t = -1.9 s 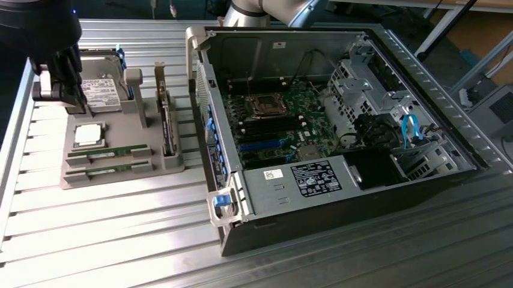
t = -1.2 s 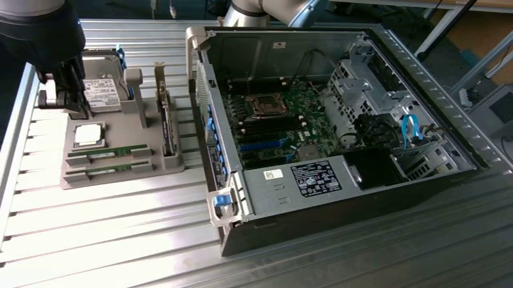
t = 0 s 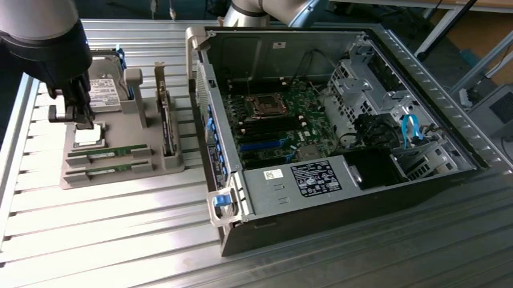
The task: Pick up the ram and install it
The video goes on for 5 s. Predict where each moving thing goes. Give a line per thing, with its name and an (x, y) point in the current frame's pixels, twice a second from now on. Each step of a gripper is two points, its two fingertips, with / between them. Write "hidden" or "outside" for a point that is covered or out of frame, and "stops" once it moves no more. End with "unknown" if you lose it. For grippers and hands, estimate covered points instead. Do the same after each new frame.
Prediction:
gripper: (70, 129)/(69, 137) (72, 132)/(71, 140) (74, 135)/(73, 142) (75, 138)/(75, 145) (77, 140)/(76, 147) (78, 142)/(77, 149) (78, 142)/(77, 149) (78, 145)/(77, 152) (77, 149)/(76, 156) (77, 152)/(76, 160) (77, 157)/(76, 165)

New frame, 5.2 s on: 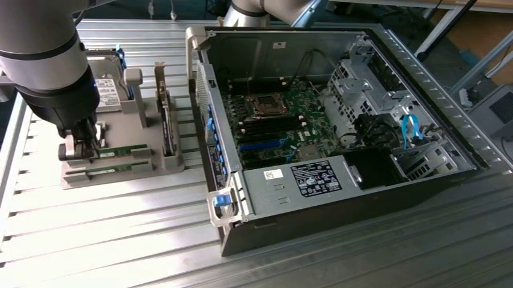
gripper: (76, 158)/(76, 166) (76, 159)/(76, 167) (77, 160)/(76, 167) (77, 161)/(76, 169) (79, 163)/(78, 171) (79, 165)/(79, 173) (80, 167)/(80, 174) (81, 169)/(81, 176) stops

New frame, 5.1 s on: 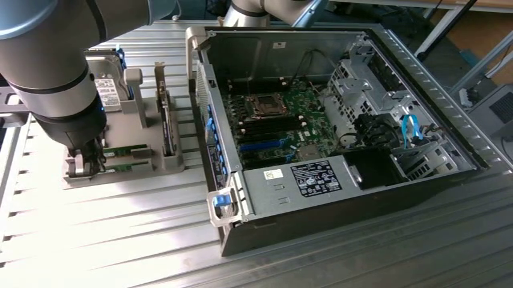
gripper: (83, 172)/(83, 179) (90, 171)/(89, 178) (97, 170)/(97, 177) (104, 169)/(104, 176) stops

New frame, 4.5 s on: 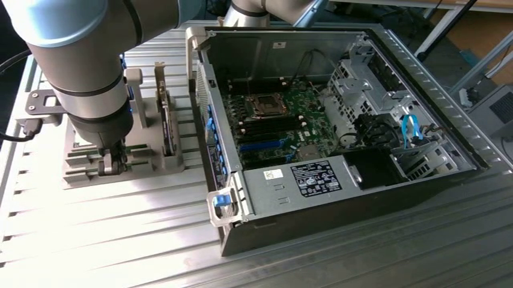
green RAM stick: (108, 170) (108, 169) (108, 169) (108, 168) (108, 167) (106, 165) (105, 163) (103, 160) (101, 156) (99, 152) (96, 148)
gripper: (105, 171)/(105, 178) (105, 171)/(105, 178) (105, 174)/(105, 175) (105, 174)/(105, 175) (104, 172)/(104, 173) (102, 169)/(102, 170) (101, 167)/(101, 168) (99, 164)/(99, 165) (98, 161)/(97, 162) (95, 156)/(95, 157) (93, 152)/(93, 153)

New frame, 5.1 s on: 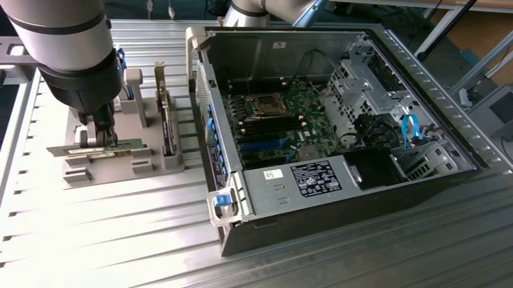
green RAM stick: (95, 147) (93, 143) (90, 139) (87, 134) (83, 127) (79, 120) (75, 113) (74, 109) (74, 106) (75, 102) (75, 99)
gripper: (93, 152)/(92, 153) (90, 148)/(90, 149) (88, 143)/(88, 144) (85, 138)/(85, 139) (82, 132)/(82, 133) (78, 125)/(78, 126) (74, 117)/(73, 118) (70, 111)/(70, 112) (66, 104)/(66, 105) (66, 104)/(66, 105) (76, 103)/(76, 104)

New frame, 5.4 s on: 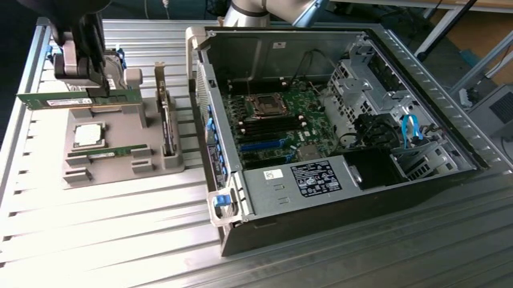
green RAM stick: (81, 99) (92, 98) (104, 98) (114, 97) (124, 97) (139, 96) (154, 95) (170, 94) (186, 93) (201, 92) (211, 91)
gripper: (83, 103)/(82, 104) (92, 102)/(92, 103) (103, 101)/(103, 102) (113, 101)/(113, 102) (126, 100)/(126, 101) (140, 99)/(140, 100) (155, 98)/(155, 99) (171, 97)/(171, 98) (182, 96)/(182, 97) (198, 95)/(198, 96) (212, 94)/(212, 95)

